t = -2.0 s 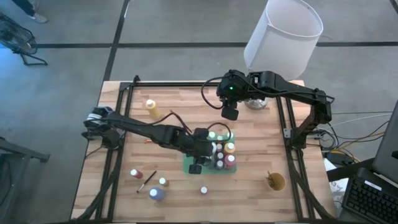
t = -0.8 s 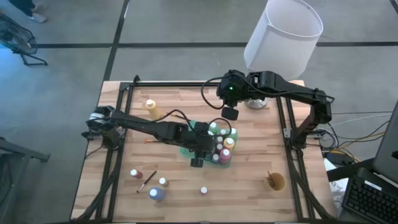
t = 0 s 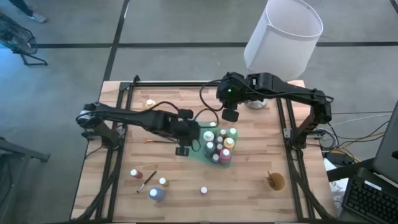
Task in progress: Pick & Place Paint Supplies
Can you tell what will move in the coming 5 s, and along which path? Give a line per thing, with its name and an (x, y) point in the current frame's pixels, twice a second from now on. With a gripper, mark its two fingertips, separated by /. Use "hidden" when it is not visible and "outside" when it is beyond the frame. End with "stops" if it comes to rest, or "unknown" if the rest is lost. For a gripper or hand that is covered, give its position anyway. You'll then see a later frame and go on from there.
robot's left gripper: (194, 130)/(193, 138) (184, 121)/(185, 128) (189, 139)/(188, 146) (188, 144)/(188, 151) (188, 153)/(187, 160) (190, 156)/(188, 163) (195, 140)/(195, 147) (200, 139)/(199, 146) (202, 140)/(201, 147) (199, 139)/(199, 145) (203, 139)/(202, 146)

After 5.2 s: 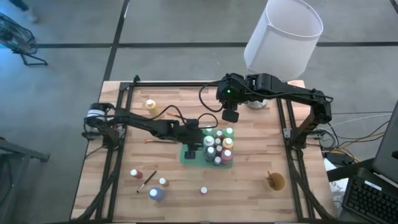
robot's left gripper: (203, 139)/(202, 145) (203, 138)/(203, 145) (203, 138)/(202, 144) (205, 135)/(204, 141) (196, 135)/(196, 141) (182, 126)/(182, 133) (165, 114)/(167, 121) (161, 113)/(162, 121) (160, 118)/(161, 126) stops
robot's right gripper: (222, 103)/(223, 97) (222, 102)/(223, 98) (222, 101)/(223, 99) (222, 102)/(223, 98) (222, 103)/(223, 98) (222, 103)/(223, 97) (222, 104)/(223, 96) (219, 114)/(220, 106) (213, 135)/(212, 129) (211, 174)/(209, 166) (213, 196)/(209, 186)

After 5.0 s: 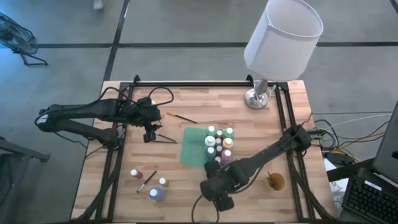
small maroon paint bottle: hidden (204, 190) (204, 190) (204, 190) (204, 190) (206, 189) (210, 186) (215, 183) (219, 180) (222, 179) (221, 177)
robot's left gripper: (161, 118)/(162, 125) (160, 118)/(162, 125) (161, 118)/(162, 125) (162, 118)/(163, 125) (161, 118)/(162, 125) (159, 119)/(160, 126) (160, 121)/(161, 128) (172, 129)/(171, 136) (187, 139)/(184, 152) (205, 154)/(198, 166) (215, 161)/(210, 175)
robot's right gripper: (213, 196)/(209, 186) (219, 200)/(219, 191) (215, 202)/(216, 191) (210, 195)/(210, 185) (205, 197)/(206, 186) (198, 195)/(199, 184) (200, 193)/(200, 188) (208, 190)/(208, 185) (220, 182)/(220, 177) stops

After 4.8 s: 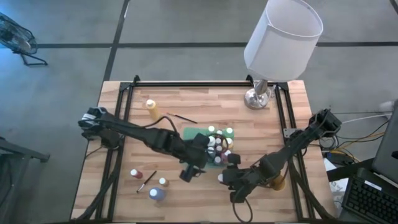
small maroon paint bottle: (221, 179) (220, 175) (218, 173) (218, 173) (217, 173) (216, 172) (216, 172) (210, 168) (199, 150) (192, 131) (193, 128)
robot's left gripper: (211, 159)/(205, 172) (218, 166)/(213, 180) (221, 166)/(217, 181) (223, 167)/(218, 181) (223, 167)/(219, 178) (222, 170)/(220, 176) (222, 170)/(220, 176) (219, 169)/(218, 175) (201, 143)/(201, 149) (194, 121)/(194, 127) (194, 123)/(195, 129)
robot's right gripper: (220, 182)/(220, 176) (218, 177)/(218, 172) (217, 175)/(217, 169) (217, 174)/(217, 169) (216, 174)/(216, 169) (215, 174)/(215, 169) (215, 175)/(215, 169) (215, 178)/(215, 168) (226, 173)/(227, 159) (239, 155)/(241, 144) (248, 144)/(250, 133)

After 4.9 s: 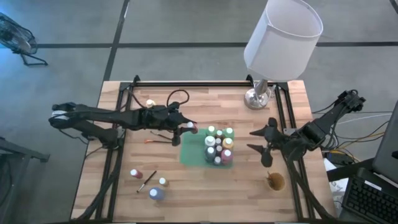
small maroon paint bottle: (192, 128) (197, 131) (199, 134) (201, 135) stops
robot's left gripper: (193, 122)/(194, 128) (199, 126)/(199, 131) (202, 129)/(202, 134) (204, 130)/(204, 135) (204, 131)/(205, 136) (205, 129)/(205, 138) (193, 122)/(193, 133) (167, 134)/(167, 146) (144, 144)/(147, 154) (132, 152)/(136, 161) (124, 159)/(128, 168)

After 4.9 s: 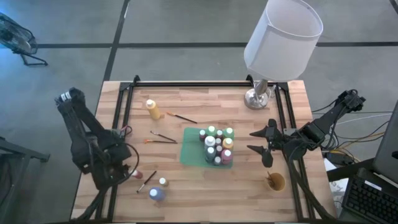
small red paint bottle: (137, 174) (137, 174) (137, 174) (137, 174) (137, 174) (137, 173) (136, 170) (139, 158) (149, 141) (162, 130) (162, 129)
robot's left gripper: (126, 158)/(130, 167) (118, 169)/(122, 178) (125, 173)/(130, 182) (129, 168)/(134, 177) (132, 167)/(137, 176) (134, 168)/(136, 174) (134, 167)/(136, 172) (134, 157)/(135, 162) (146, 136)/(147, 142) (161, 126)/(162, 132) (162, 124)/(163, 130)
robot's right gripper: (247, 146)/(249, 135) (246, 147)/(249, 135) (245, 147)/(248, 135) (242, 149)/(245, 139) (241, 150)/(244, 139) (241, 150)/(245, 138) (241, 149)/(244, 139) (241, 148)/(243, 139) (236, 152)/(238, 140) (232, 152)/(234, 139) (234, 150)/(237, 135)

